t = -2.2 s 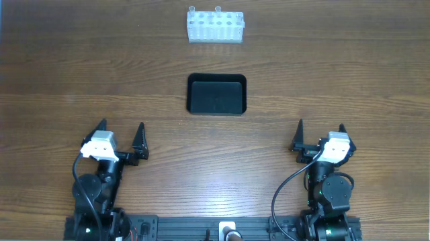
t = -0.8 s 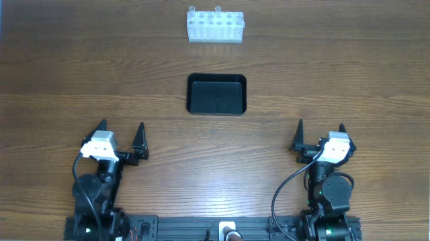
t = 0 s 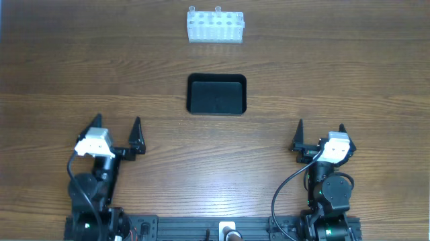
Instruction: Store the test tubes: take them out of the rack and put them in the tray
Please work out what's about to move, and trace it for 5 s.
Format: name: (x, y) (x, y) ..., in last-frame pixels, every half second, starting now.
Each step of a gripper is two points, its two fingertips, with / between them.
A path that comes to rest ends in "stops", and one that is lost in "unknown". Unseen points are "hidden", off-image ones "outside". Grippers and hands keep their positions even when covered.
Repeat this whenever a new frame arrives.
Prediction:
clear test tube: (193, 19) (193, 19) (193, 19) hidden hidden hidden hidden hidden hidden hidden (197, 86)
left gripper: (99, 114)/(138, 117) (124, 64)/(160, 69) (149, 15)/(181, 21) (162, 15)/(187, 20) (176, 15)/(193, 18) (186, 15)/(197, 17) (188, 15)/(197, 16) (189, 15)/(196, 16) (190, 26)/(196, 27) (193, 54)/(199, 55) (195, 82)/(201, 83)

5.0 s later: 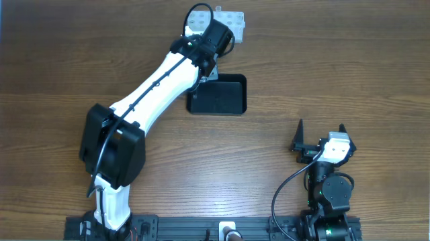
clear test tube: (197, 86) (196, 94) (195, 97) stops
clear test tube: hidden hidden hidden hidden hidden hidden hidden hidden hidden (204, 72) (205, 86)
left gripper: (195, 82)/(201, 83) (193, 88)/(201, 89) (196, 62)/(205, 64) (203, 34)/(213, 36) (207, 28)/(215, 30) (208, 27)/(214, 29) (208, 30)/(214, 32) (205, 42)/(212, 44) (203, 55)/(209, 56) (201, 67)/(208, 68) (200, 78)/(209, 79)

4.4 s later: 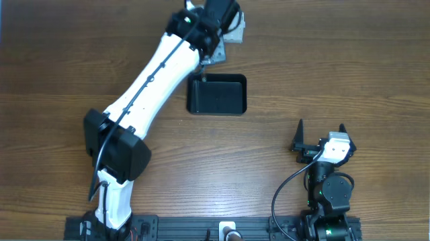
clear test tube: (204, 69) (205, 83) (205, 97) (201, 97) stops
left gripper: (201, 65)/(208, 66) (201, 76)/(209, 77) (200, 86)/(210, 88) (128, 20)/(173, 25) (89, 103)/(132, 104) (104, 117)/(142, 120) stops
right gripper: (300, 119)/(342, 124) (300, 119)/(342, 124) (300, 119)/(342, 124) (300, 119)/(342, 124) (300, 119)/(342, 124) (300, 119)/(342, 124) (300, 119)/(342, 124) (300, 119)/(342, 124) (300, 118)/(341, 121) (272, 78)/(317, 78) (215, 35)/(255, 32)

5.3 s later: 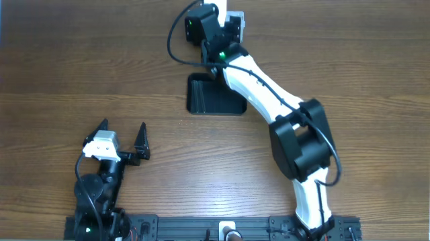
clear test tube: hidden hidden hidden hidden hidden hidden hidden (220, 72) (215, 87) (211, 96) (209, 97)
right gripper: (198, 20)/(228, 19) (205, 15)/(228, 15) (213, 14)/(223, 14) (215, 14)/(222, 14) (216, 14)/(221, 14) (216, 14)/(221, 14) (226, 5)/(232, 5) (219, 58)/(225, 58) (212, 82)/(218, 83) (209, 91)/(215, 91) (212, 70)/(222, 71)

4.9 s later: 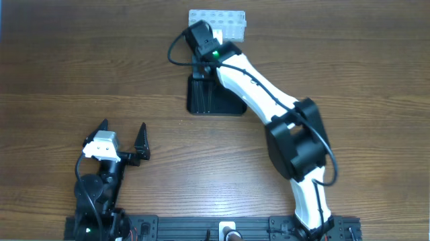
clear test tube: (241, 30) hidden hidden hidden hidden hidden hidden hidden (222, 84) (216, 96) (216, 96)
right gripper: (205, 83)/(214, 84) (242, 20)/(252, 20) (237, 26)/(247, 26) (238, 27)/(246, 27) (239, 27)/(245, 27) (240, 27)/(245, 27) (249, 20)/(255, 20) (246, 34)/(252, 34) (218, 80)/(224, 80) (213, 90)/(219, 90) (210, 77)/(221, 78)

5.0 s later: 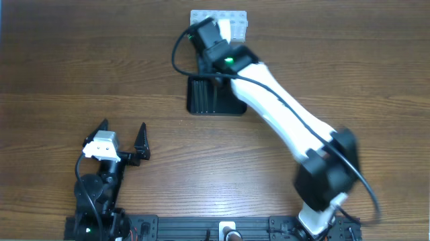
right gripper: (210, 77)/(221, 78) (290, 46)/(339, 43) (306, 97)/(348, 104) (296, 115)/(337, 119) (298, 119)/(339, 123) stops

